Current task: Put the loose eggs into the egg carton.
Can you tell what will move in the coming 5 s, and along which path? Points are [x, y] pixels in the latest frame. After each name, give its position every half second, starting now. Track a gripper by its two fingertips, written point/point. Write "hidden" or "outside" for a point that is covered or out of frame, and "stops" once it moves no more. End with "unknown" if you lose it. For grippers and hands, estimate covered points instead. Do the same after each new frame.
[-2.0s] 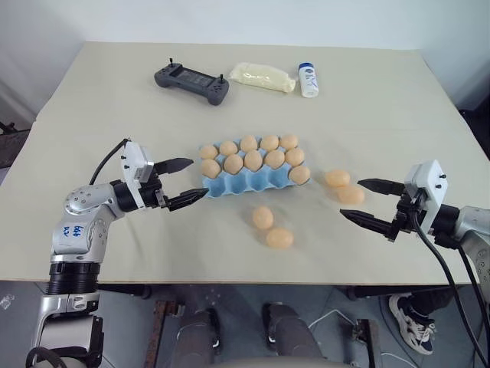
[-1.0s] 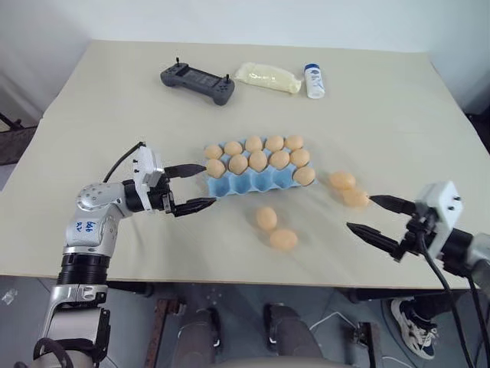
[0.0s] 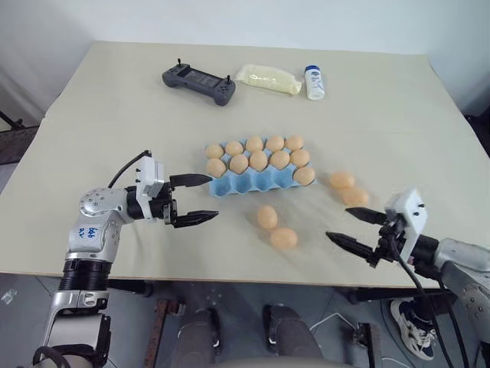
brown egg: [284, 238] [284, 239] [283, 233] [283, 206] [283, 178] [280, 166] [277, 177] stops
brown egg: [267, 218] [267, 218] [266, 218] [265, 218] [263, 218] [263, 219] [263, 219] [263, 218] [264, 218] [264, 218] [262, 206]
left gripper: [213, 179]/[219, 212] [209, 183]/[216, 217] [206, 185]/[213, 219] [204, 184]/[212, 217] [202, 183]/[211, 216] [201, 182]/[211, 215] [201, 181]/[211, 214] [200, 179]/[210, 212] [200, 176]/[209, 208] [200, 180]/[210, 213] [195, 185]/[205, 217]
right gripper: [345, 209]/[325, 233] [306, 216]/[294, 244] [281, 217]/[273, 246] [283, 193]/[273, 216] [285, 168]/[272, 187] [283, 152]/[268, 172] [288, 151]/[272, 179] [326, 173]/[311, 204] [355, 188]/[336, 219] [294, 197]/[283, 228] [267, 188]/[259, 217]

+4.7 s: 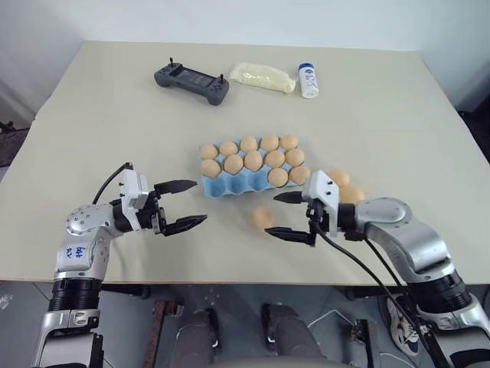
brown egg: [263, 218] [262, 198] [260, 177] [255, 169] [249, 179] [253, 179] [254, 179] [255, 179] [255, 179] hidden hidden
brown egg: [351, 195] hidden hidden hidden hidden [345, 194] [348, 194] [348, 194] [348, 194] [311, 184] [263, 173]
left gripper: [198, 183]/[207, 216] [193, 186]/[204, 218] [189, 188]/[201, 220] [189, 188]/[200, 221] [189, 188]/[200, 221] [190, 185]/[201, 217] [192, 181]/[203, 213] [192, 180]/[203, 212] [191, 179]/[203, 211] [188, 179]/[201, 210] [184, 178]/[199, 209]
right gripper: [273, 198]/[264, 229] [264, 181]/[255, 208] [255, 164]/[247, 187] [252, 150]/[240, 174] [252, 149]/[236, 177] [320, 173]/[300, 199] [397, 209]/[371, 229] [379, 195]/[354, 212] [354, 182]/[332, 196] [313, 174]/[296, 187] [264, 162]/[249, 177]

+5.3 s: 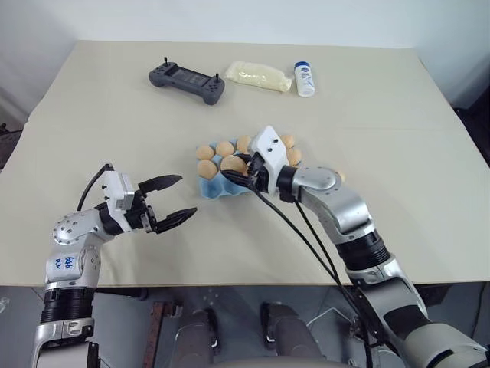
brown egg: [234, 166] [228, 179] [230, 183] [232, 183] [231, 182] [231, 182] [231, 182] [230, 182] hidden hidden [225, 185]
brown egg: [333, 177] hidden hidden hidden [332, 178] [333, 176] [333, 173] [320, 164] [261, 166] [203, 168] [204, 186]
left gripper: [182, 177]/[198, 209] [182, 177]/[198, 208] [183, 175]/[199, 206] [185, 173]/[199, 205] [186, 172]/[201, 203] [184, 174]/[199, 205] [181, 176]/[196, 207] [179, 177]/[194, 208] [174, 175]/[190, 206] [168, 174]/[186, 205] [168, 174]/[186, 204]
right gripper: [234, 155]/[220, 171] [237, 150]/[220, 175] [282, 150]/[262, 177] [350, 173]/[326, 195] [392, 178]/[365, 196] [369, 172]/[347, 186] [345, 165]/[329, 176] [318, 153]/[305, 162] [260, 154]/[247, 166] [202, 154]/[190, 169] [201, 146]/[181, 173]

